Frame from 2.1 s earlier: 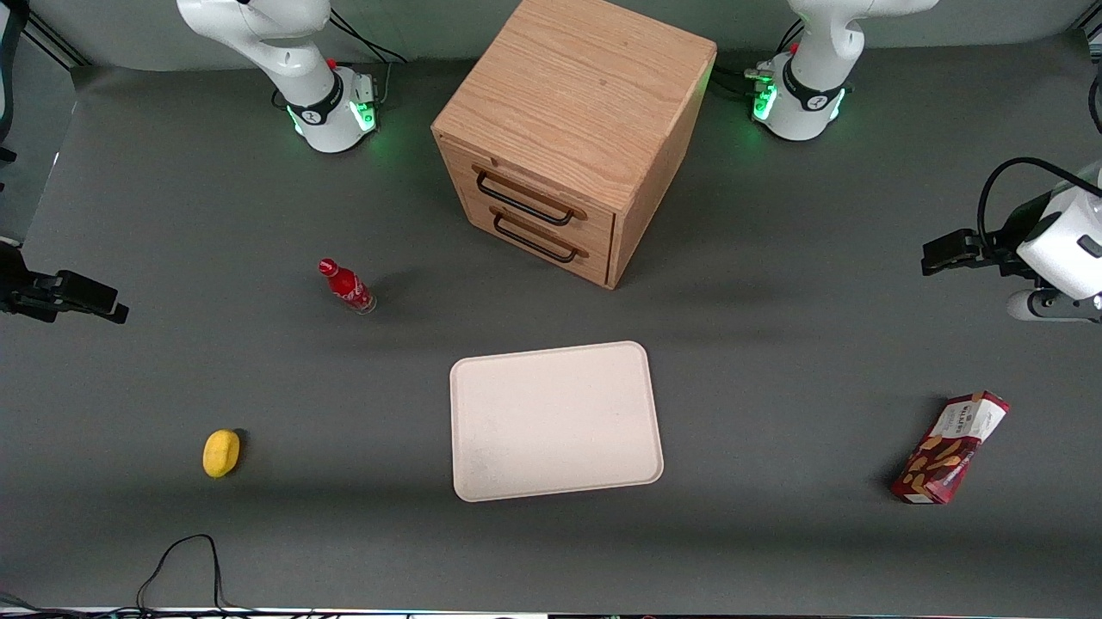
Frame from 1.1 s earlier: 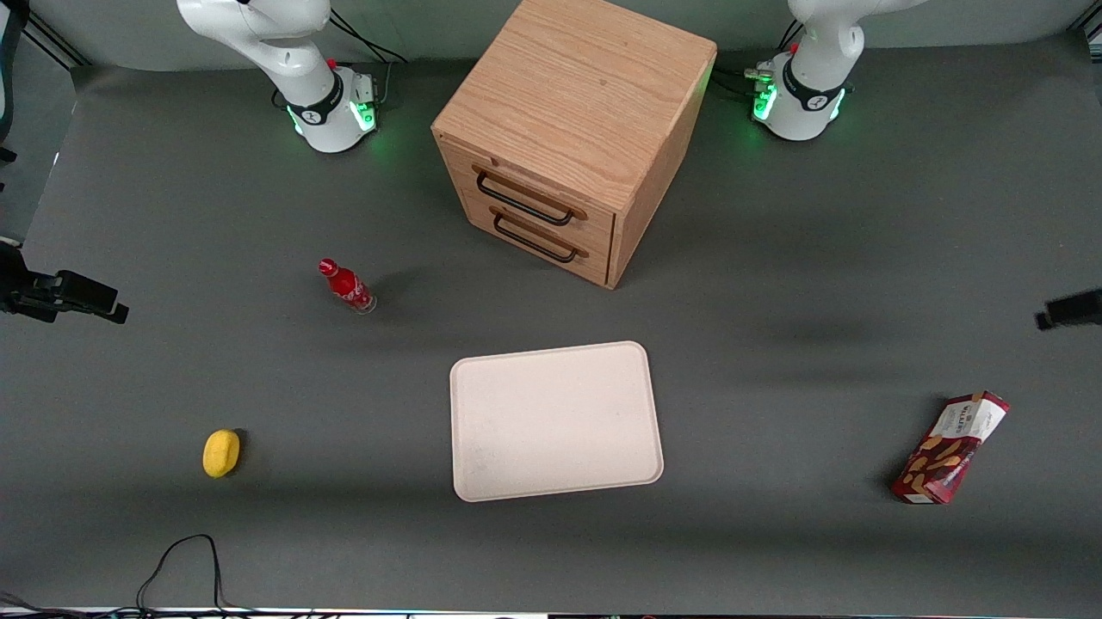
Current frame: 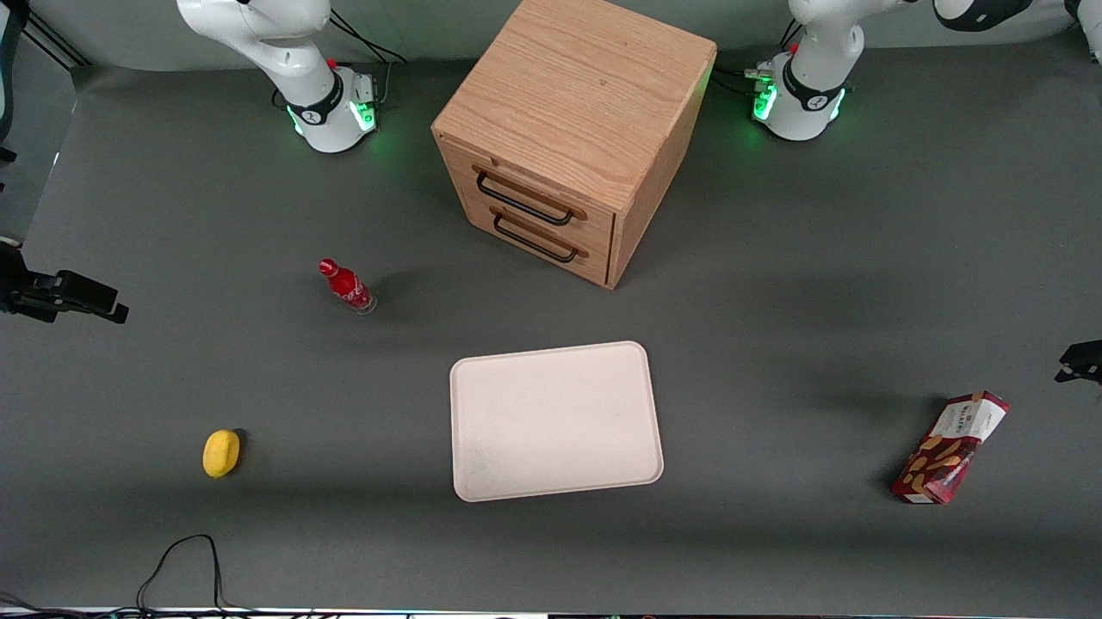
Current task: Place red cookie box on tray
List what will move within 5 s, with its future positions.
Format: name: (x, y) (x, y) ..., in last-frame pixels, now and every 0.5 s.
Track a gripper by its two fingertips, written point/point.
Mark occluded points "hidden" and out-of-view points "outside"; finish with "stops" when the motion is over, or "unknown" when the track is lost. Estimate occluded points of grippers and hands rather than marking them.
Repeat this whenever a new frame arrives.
red cookie box: (950, 449) (950, 449) (950, 449) (950, 449) (954, 454) (959, 447) (1058, 398) (1087, 354) (907, 330) (715, 305) (661, 334)
gripper: (1060, 378)/outside (1004, 405)/(1062, 446) (955, 434)/(1005, 469) (937, 443)/(984, 473) (949, 453)/(962, 461) (957, 452)/(959, 453) (1058, 404)/(1061, 405) outside (910, 342)/(913, 342) (697, 305)/(700, 305) (656, 335)/(658, 335)

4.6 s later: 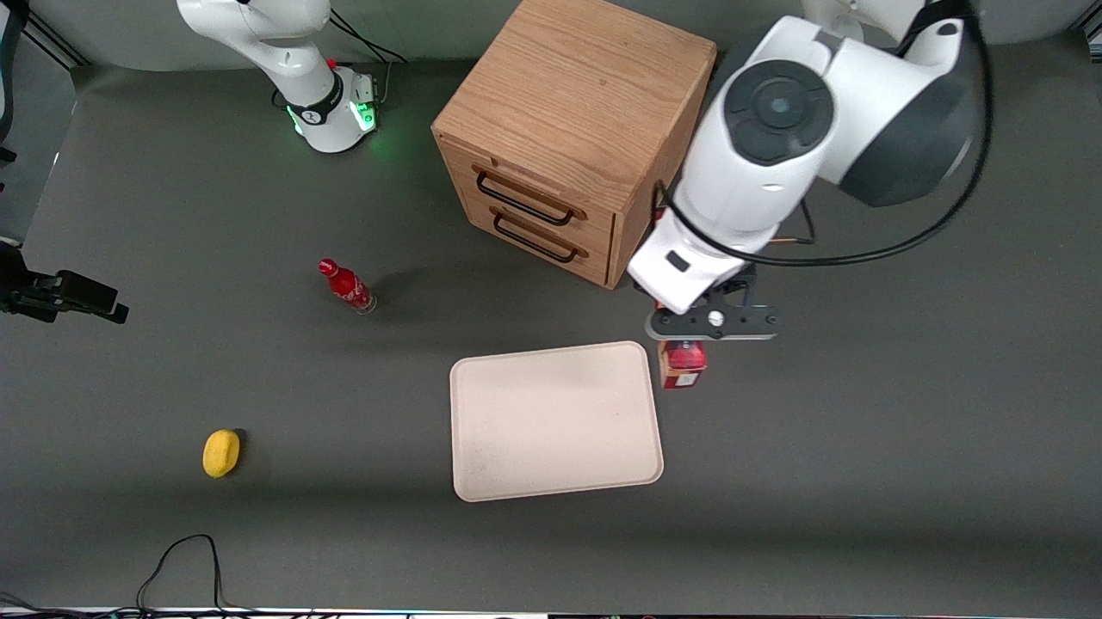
red cookie box: (678, 299) (656, 343) (634, 386) (632, 394) stops
gripper: (676, 303)/(679, 303) (650, 352)/(652, 352) (633, 389)/(635, 389) (630, 397)/(631, 397) (615, 400)/(645, 397) (625, 355)/(684, 350) (728, 281)/(800, 272) (908, 275)/(983, 271) (933, 285)/(1006, 282) stops

